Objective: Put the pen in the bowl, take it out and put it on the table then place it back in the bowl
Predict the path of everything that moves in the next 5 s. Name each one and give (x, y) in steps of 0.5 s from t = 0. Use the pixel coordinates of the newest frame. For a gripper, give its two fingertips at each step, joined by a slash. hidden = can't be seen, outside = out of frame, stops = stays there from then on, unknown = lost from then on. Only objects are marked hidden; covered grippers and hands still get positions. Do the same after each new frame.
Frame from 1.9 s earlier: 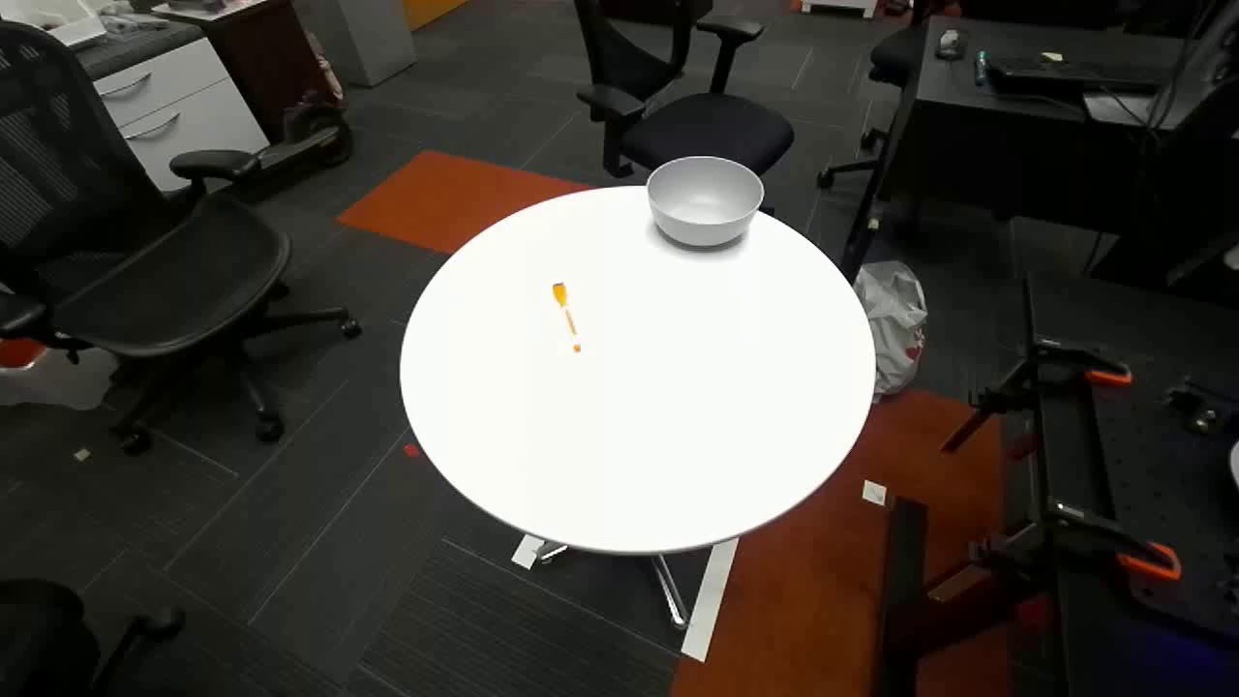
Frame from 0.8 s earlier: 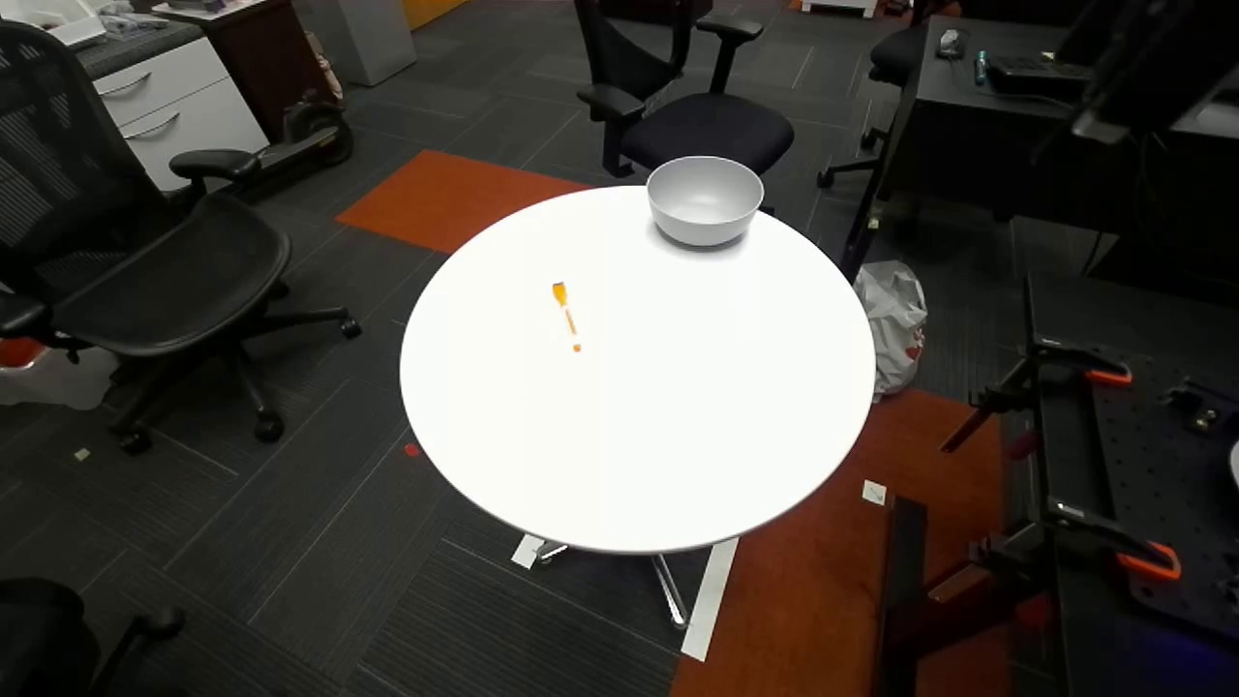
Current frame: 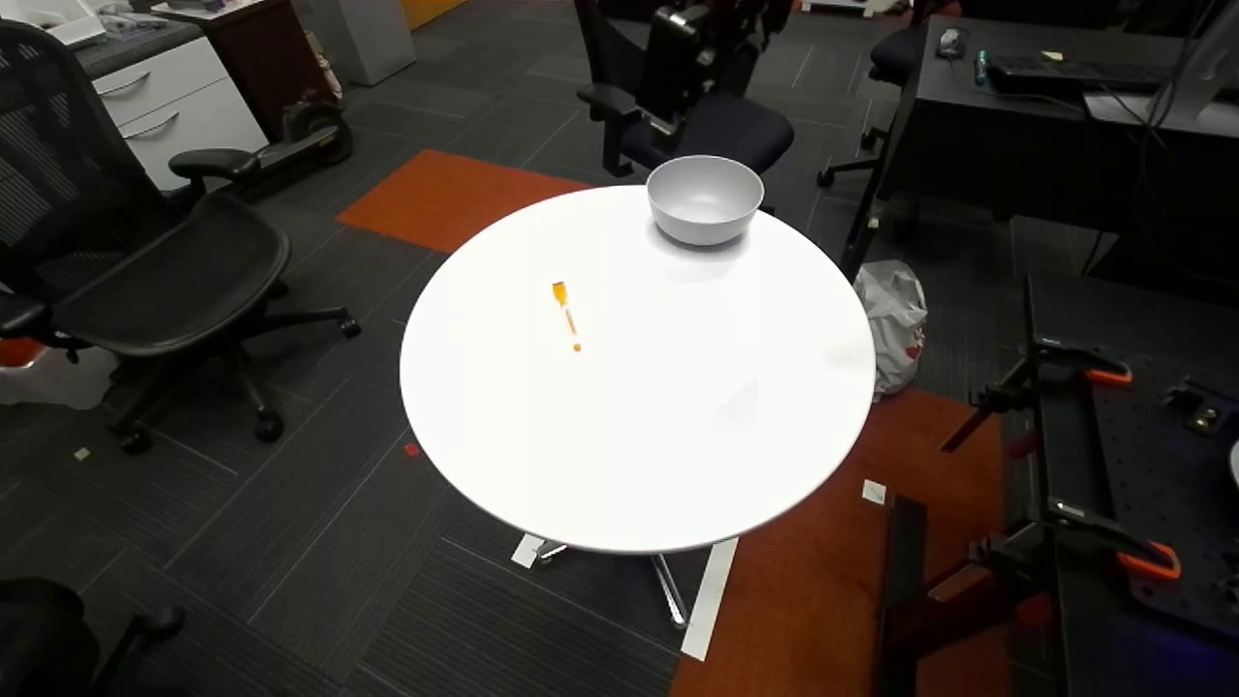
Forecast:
gripper: (723, 94)/(664, 148) (635, 167)/(566, 201) (629, 181)/(560, 213) (639, 180)/(567, 209) (634, 225)/(561, 249) (622, 256)/(554, 276) (606, 276)/(540, 294) (610, 294)/(547, 315) (605, 309)/(552, 328) (585, 315)/(568, 322) (568, 307)/(560, 310)

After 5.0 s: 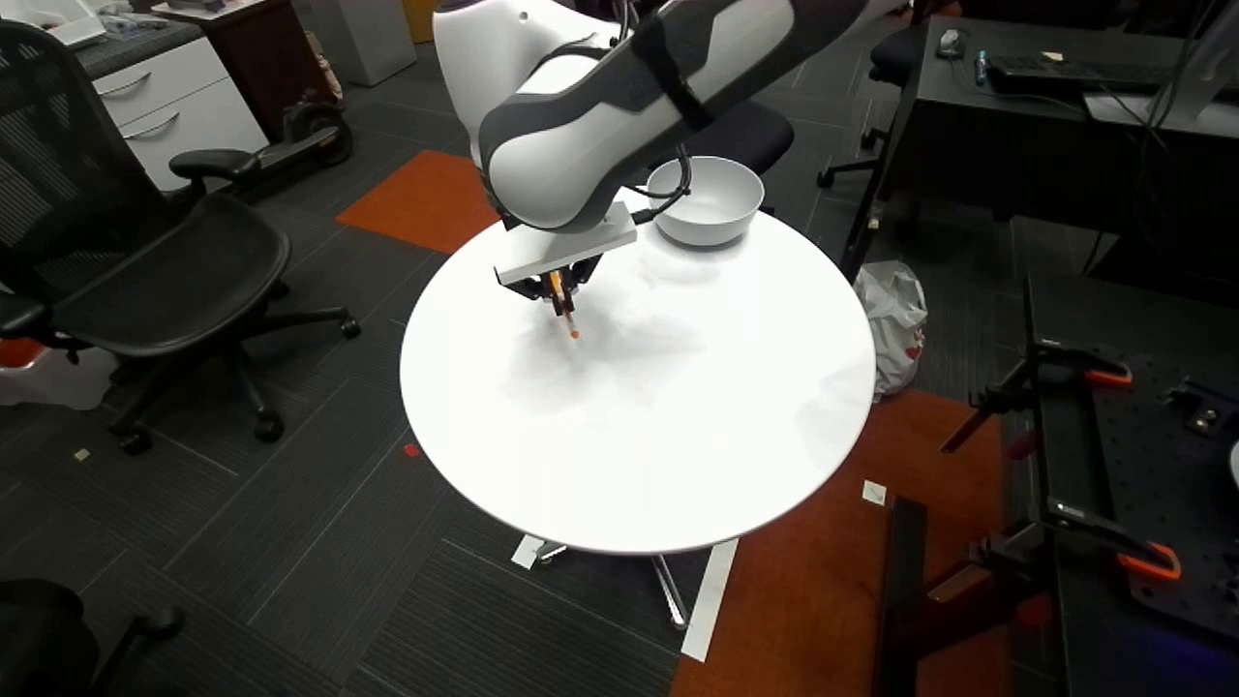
orange marker pen: (563, 302) (580, 249) (639, 206) (701, 163) (721, 158) (704, 187) (690, 211) stops
gripper: (568, 307)/(560, 310) (579, 255)/(571, 257) (655, 218)/(646, 219) (712, 170)/(703, 172) (745, 137)/(736, 138) (735, 138)/(727, 139) (740, 143)/(702, 146) (749, 135)/(683, 140) (748, 136)/(682, 140) (751, 150)/(687, 153) (744, 168)/(684, 169)

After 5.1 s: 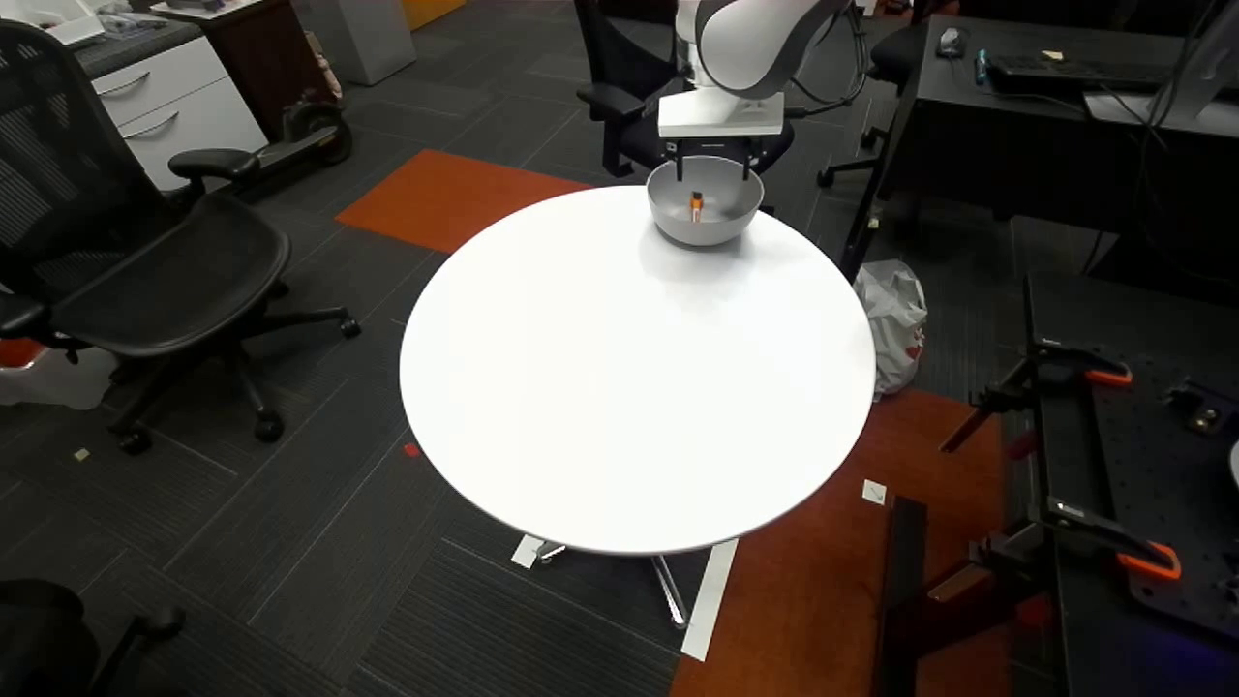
orange marker pen: (697, 211) (697, 211) (697, 211) (697, 211) (699, 192) (702, 169) (699, 160) (686, 185) (692, 225) (702, 268) (704, 290)
gripper: (743, 174)/(683, 175) (738, 189)/(680, 191) (730, 201)/(674, 202) (713, 215)/(688, 214) (704, 210)/(697, 210) (708, 172)/(700, 171) (703, 143)/(695, 143) (680, 168)/(671, 170) (673, 198)/(665, 201) (685, 251)/(677, 255) (697, 273)/(690, 278)

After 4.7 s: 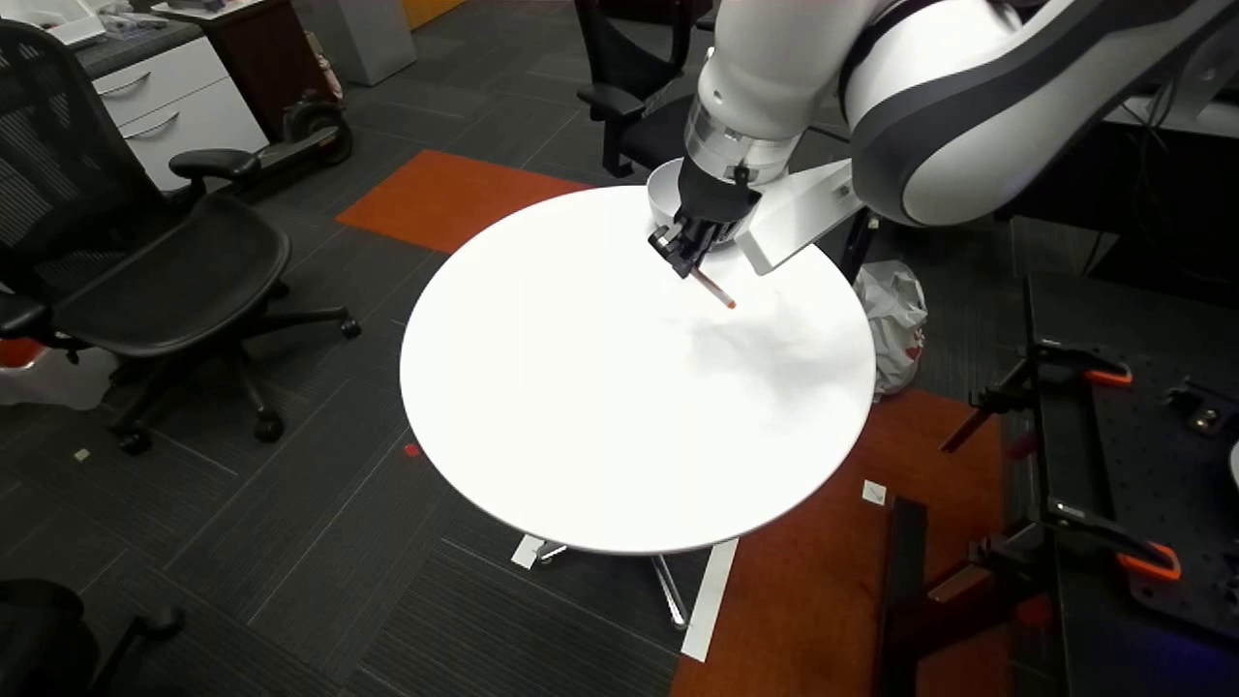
orange marker pen: (707, 281) (701, 299) (694, 318) (685, 335) (685, 335) (685, 335) (687, 336) (683, 315) (676, 279) (684, 220) (712, 171)
gripper: (686, 264)/(680, 269) (700, 274)/(693, 279) (695, 279)/(674, 296) (704, 263)/(657, 304) (687, 275)/(639, 314) (695, 292)/(649, 331) (689, 315)/(659, 342) (672, 327)/(667, 331) (665, 279)/(659, 284) (669, 203)/(663, 207) (703, 151)/(697, 153)

